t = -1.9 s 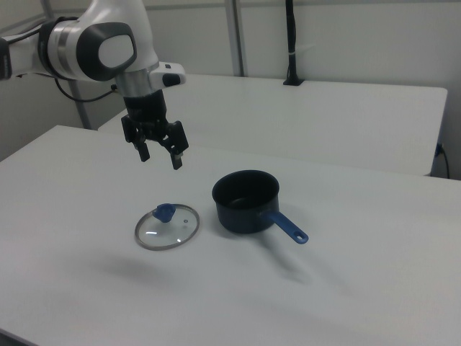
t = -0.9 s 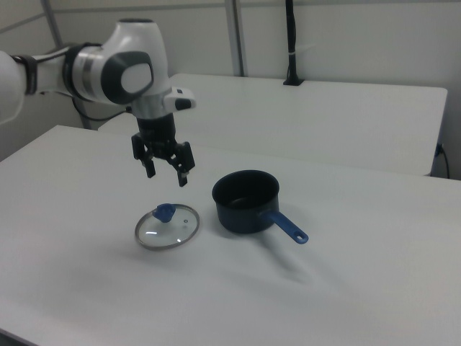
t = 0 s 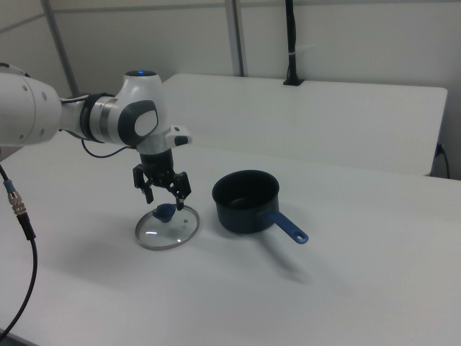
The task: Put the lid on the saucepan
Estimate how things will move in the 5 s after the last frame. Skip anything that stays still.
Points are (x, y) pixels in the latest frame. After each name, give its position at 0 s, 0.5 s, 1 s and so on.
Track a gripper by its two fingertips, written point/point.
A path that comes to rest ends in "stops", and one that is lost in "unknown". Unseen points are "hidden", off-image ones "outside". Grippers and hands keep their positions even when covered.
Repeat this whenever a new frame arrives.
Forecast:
glass lid with blue knob: (167, 226) (167, 226) (167, 226) (167, 223) (171, 208) (174, 194) (182, 184) (199, 184) (215, 181) (228, 180) (233, 183)
gripper: (181, 209)/(153, 203) (180, 213)/(154, 207) (178, 215)/(157, 211) (176, 215)/(158, 212) (178, 207)/(160, 204) (176, 188)/(157, 184) (189, 172)/(171, 165) (207, 174)/(189, 167) (226, 173)/(209, 166) (236, 174)/(219, 167) (241, 175)/(225, 168)

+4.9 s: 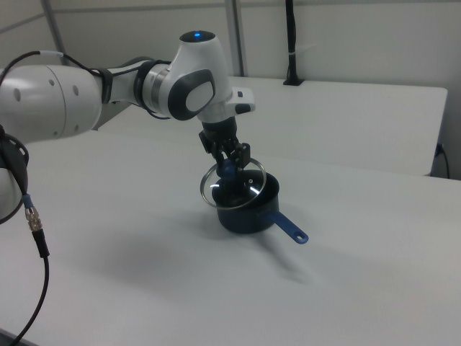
glass lid with blue knob: (233, 182) (234, 184) (236, 186) (239, 187) (242, 188) (244, 187) (247, 188) (249, 189) (252, 190) stops
dark blue saucepan: (249, 204) (249, 204) (249, 204) (249, 204) (249, 204) (249, 204) (252, 205) (254, 206) (256, 207) stops
gripper: (240, 176)/(224, 168) (243, 177)/(227, 169) (244, 177)/(228, 169) (250, 178)/(234, 171) (254, 179)/(238, 171) (255, 179)/(239, 172) (255, 179)/(239, 172) (260, 180)/(243, 173) (262, 181)/(244, 174) (268, 182)/(246, 173) (255, 165)/(229, 153)

